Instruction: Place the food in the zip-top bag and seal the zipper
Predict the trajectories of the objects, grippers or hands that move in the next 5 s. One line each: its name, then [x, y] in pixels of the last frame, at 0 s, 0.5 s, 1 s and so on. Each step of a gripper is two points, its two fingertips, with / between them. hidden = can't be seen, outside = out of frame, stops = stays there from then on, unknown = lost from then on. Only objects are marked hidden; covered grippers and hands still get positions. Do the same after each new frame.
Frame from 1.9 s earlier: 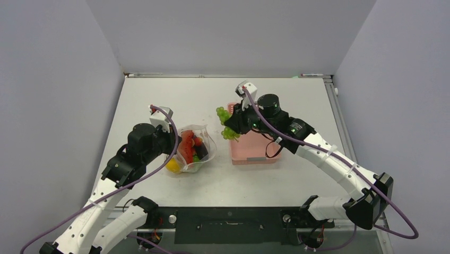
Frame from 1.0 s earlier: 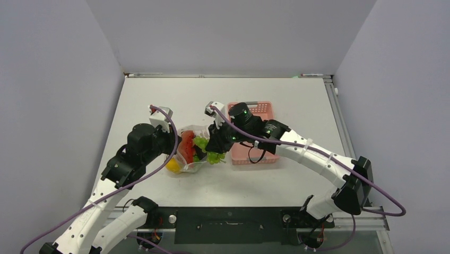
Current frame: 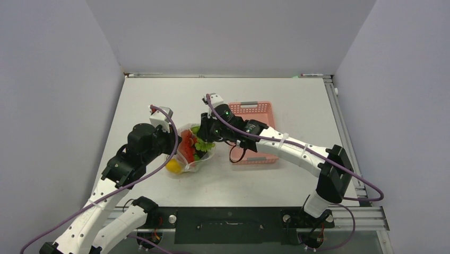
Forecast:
clear zip-top bag: [191, 149] [190, 150] [189, 150] [189, 150] [189, 151] [189, 151] [190, 150] [196, 148] [198, 150] stops
watermelon slice: [186, 146] [188, 147] [189, 148] [189, 149] [188, 149] [188, 149] [188, 149] [193, 152] [198, 157] [202, 157] [205, 155]
yellow lemon: [174, 166] [174, 166] [174, 167] [172, 166] [170, 163] [169, 163] [171, 165] [194, 168] [205, 175] [204, 177] [210, 174]
dark purple eggplant: [199, 151] hidden hidden hidden hidden hidden hidden [211, 148] [209, 148] [207, 147] [207, 144]
robot's left gripper: [180, 137]/[181, 138] [181, 137]/[182, 138] [181, 138]/[182, 138] [180, 137]/[181, 138] [180, 137]/[181, 138] [180, 137]/[181, 138] [181, 138]/[182, 138] [181, 141]/[182, 142] [185, 148]/[186, 148] [191, 153]/[191, 153] [195, 153]/[196, 152]
robot's right gripper: [198, 135]/[201, 134] [195, 139]/[198, 138] [192, 136]/[203, 133] [202, 133]/[214, 129] [211, 147]/[223, 144] [212, 149]/[218, 148] [211, 150]/[213, 150] [204, 136]/[206, 135] [197, 126]/[199, 125] [197, 134]/[198, 133] [192, 124]/[193, 123]

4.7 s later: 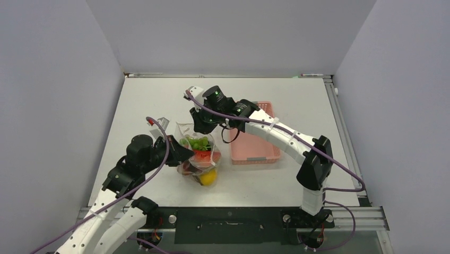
yellow lemon: [207, 177] [212, 171] [217, 165] stops
red strawberry cluster: [190, 168] [195, 165] [200, 163] [202, 162] [202, 162] [202, 161] [202, 161] [202, 161] [202, 161] [202, 161] hidden
dark purple eggplant: [208, 146] [206, 142] [205, 138] [204, 136] [203, 136] [203, 135] [203, 135] [203, 135] [203, 135] [203, 135] [205, 141]
robot's left gripper: [193, 152]/[194, 152] [197, 155]/[198, 155] [196, 155]/[197, 155] [195, 155]/[196, 154] [195, 155]/[196, 154] [196, 155]/[197, 154] [197, 154]/[197, 154] [197, 154]/[198, 154] [197, 154]/[198, 154] [193, 153]/[197, 152] [180, 143]/[188, 143]
robot's right gripper: [195, 130]/[196, 129] [192, 128]/[194, 126] [192, 134]/[200, 125] [208, 137]/[218, 124] [220, 161]/[225, 146] [217, 167]/[221, 152] [214, 164]/[218, 152] [215, 161]/[218, 153] [215, 157]/[216, 154] stops

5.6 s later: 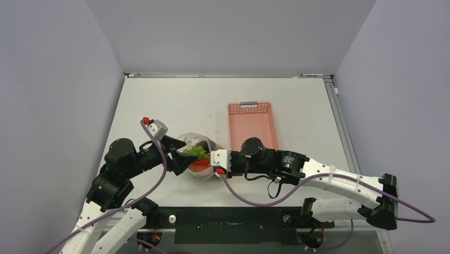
green grape bunch: [195, 152] [199, 164] [193, 185] [186, 191] [184, 194] [185, 194] [183, 194] [181, 198] stops
clear zip-top bag: [201, 157] [214, 177] [211, 187] [202, 184] [201, 183] [202, 184] [201, 184] [201, 188] [201, 190] stops
watermelon slice: [201, 165] [207, 176] [208, 188] [199, 184] [197, 183] [198, 183] [197, 183] [196, 188] stops
yellow lemon: [225, 168] [237, 192] [242, 182] [233, 178] [233, 176] [234, 176] [232, 178] [233, 186] [234, 189] stops
red strawberry cluster: hidden [211, 192] [219, 200] [210, 196] [209, 195] [210, 195] [206, 196] [205, 201] [205, 204] stops
dark purple eggplant: [206, 147] [213, 163] [203, 173] [195, 169] [193, 169] [193, 170] hidden hidden hidden hidden hidden
robot's left gripper: [186, 143]/[198, 155] [191, 145]/[199, 163] [199, 150]/[202, 170] [202, 156]/[204, 174] [203, 159]/[205, 175] [205, 165]/[205, 168] [204, 169]/[205, 170] [205, 175]/[205, 176] stops
robot's right gripper: [217, 166]/[217, 162] [213, 164]/[213, 159] [211, 171]/[210, 166] [203, 167]/[203, 163] [201, 165]/[202, 161] [202, 164]/[202, 160] [201, 166]/[202, 158] [208, 177]/[207, 159] [203, 177]/[203, 167] [202, 177]/[202, 169] [202, 176]/[202, 173]

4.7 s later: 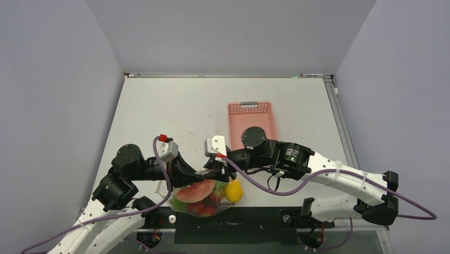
green grape bunch: [180, 201] [180, 200] [183, 202] [187, 201] [191, 199] [191, 200] [191, 200] [193, 199] [197, 195] [202, 193] [206, 189]
clear zip-top bag: [201, 192] [201, 192] [204, 192] [208, 192] [212, 192] [212, 193] [212, 193] [213, 192] [218, 186] [223, 182] [226, 177]
watermelon slice: [195, 190] [195, 189] [198, 190] [199, 189] [200, 187] [199, 188] [199, 188] [199, 187] [203, 183] [210, 178] [217, 173]
yellow lemon: [233, 191] [233, 189] [236, 188] [240, 190] [242, 192] [242, 193] [242, 193] [244, 190] [249, 184] [257, 178] [262, 173]
red strawberry cluster: [204, 206] [204, 204] [207, 204] [211, 203] [214, 203] [214, 203] [214, 203] [215, 202] [220, 196] [227, 193] [232, 189]
robot's left gripper: [204, 177]/[204, 178] [204, 177]/[204, 178] [204, 176]/[204, 179] [203, 168]/[204, 181] [203, 163]/[204, 179] [205, 164]/[206, 177] [207, 169]/[207, 175] [207, 172]/[207, 173] stops
robot's right gripper: [202, 177]/[202, 170] [202, 177]/[202, 174] [203, 176]/[203, 173] [205, 176]/[205, 173] [206, 178]/[206, 175] [205, 179]/[205, 176] [205, 179]/[205, 176] [205, 178]/[205, 175] [209, 171]/[209, 169] [216, 162]/[216, 160] [228, 151]/[229, 148]

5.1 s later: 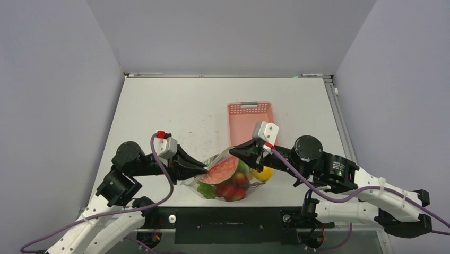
green grape bunch: [207, 188] [196, 193] [190, 195] [188, 199] [191, 199] [191, 196] [191, 193] [190, 189] [192, 181] [195, 172] [210, 171]
clear zip-top bag: [227, 175] [216, 183] [208, 186] [205, 191] [208, 194] [209, 191] [210, 188] [209, 184] [209, 178] [209, 171] [226, 171]
watermelon slice: [219, 171] [214, 177] [210, 180] [209, 183] [210, 187] [211, 184] [211, 181] [212, 177] [215, 169] [219, 161] [230, 162]
yellow lemon: [263, 171] [246, 180] [237, 185] [230, 191] [236, 196] [236, 192] [235, 189] [232, 185] [230, 181] [228, 177] [249, 176]
red strawberry cluster: [233, 188] [217, 194] [210, 199] [205, 203] [209, 205] [209, 202] [209, 198] [207, 195] [207, 188] [209, 181] [225, 180]
dark purple eggplant: hidden [212, 167] [208, 170] [206, 173] hidden hidden [211, 171] [210, 167] [211, 161] [214, 154] hidden
robot's left gripper: [208, 168]/[208, 170] [208, 172]/[208, 173] [207, 174]/[207, 175] [209, 177]/[209, 178] [209, 178]/[210, 180] [208, 179]/[209, 180] [205, 176]/[206, 177] [196, 171]/[197, 173] [186, 167]/[187, 168] [179, 158]/[181, 159] [174, 154]/[179, 159]
robot's right gripper: [230, 149]/[231, 147] [225, 158]/[229, 149] [225, 166]/[231, 146] [219, 179]/[220, 158] [215, 183]/[214, 173] [216, 180]/[215, 178] [220, 175]/[220, 172] [223, 169]/[223, 167] [229, 161]/[230, 159] [232, 154]/[233, 152] [239, 156]/[240, 154]

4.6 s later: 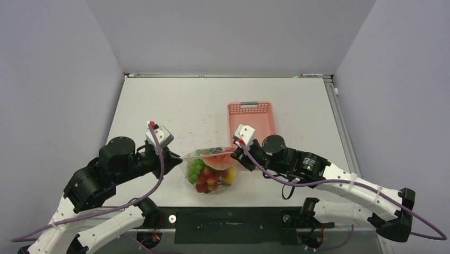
green grape bunch: [195, 171] [212, 171] [214, 171] [213, 174] [209, 180] [204, 183] [200, 182] [198, 180] [194, 178] [186, 171] [174, 154]
clear zip-top bag: [210, 170] [229, 171] [231, 171] [231, 172] [228, 175] [223, 176] [221, 175] [219, 174] [214, 171] [201, 157] [187, 138]
watermelon slice: [220, 160] [232, 162] [233, 163] [232, 165] [228, 169] [223, 169] [220, 168] [218, 167] [214, 163] [204, 149] [188, 128]
yellow lemon: [228, 176] [252, 176] [256, 176] [257, 177] [252, 176] [249, 175] [248, 173] [247, 172] [241, 169] [223, 155] [204, 133]
red strawberry cluster: [209, 180] [228, 180] [231, 180] [231, 182] [227, 187] [223, 188] [220, 187] [218, 185] [214, 183] [203, 171] [192, 152]
dark purple eggplant: [214, 153] hidden hidden hidden [227, 157] [224, 157] [222, 156] [220, 155] [217, 155] hidden hidden
robot's left gripper: [179, 157]/[180, 159] [173, 153]/[179, 159] [169, 151]/[182, 163] [177, 151]/[189, 169] [188, 149]/[198, 170] [205, 150]/[212, 169] [213, 156]/[217, 167] [216, 160]/[216, 161] [210, 157]/[211, 158] [200, 144]/[201, 145] [178, 121]/[179, 121]
robot's right gripper: [232, 154]/[233, 152] [240, 157]/[241, 155] [241, 156]/[242, 154] [238, 159]/[239, 157] [234, 160]/[234, 158] [228, 162]/[229, 160] [221, 158]/[222, 156] [221, 159]/[222, 156] [219, 153]/[222, 145] [229, 140]/[242, 124] [238, 139]/[254, 123]

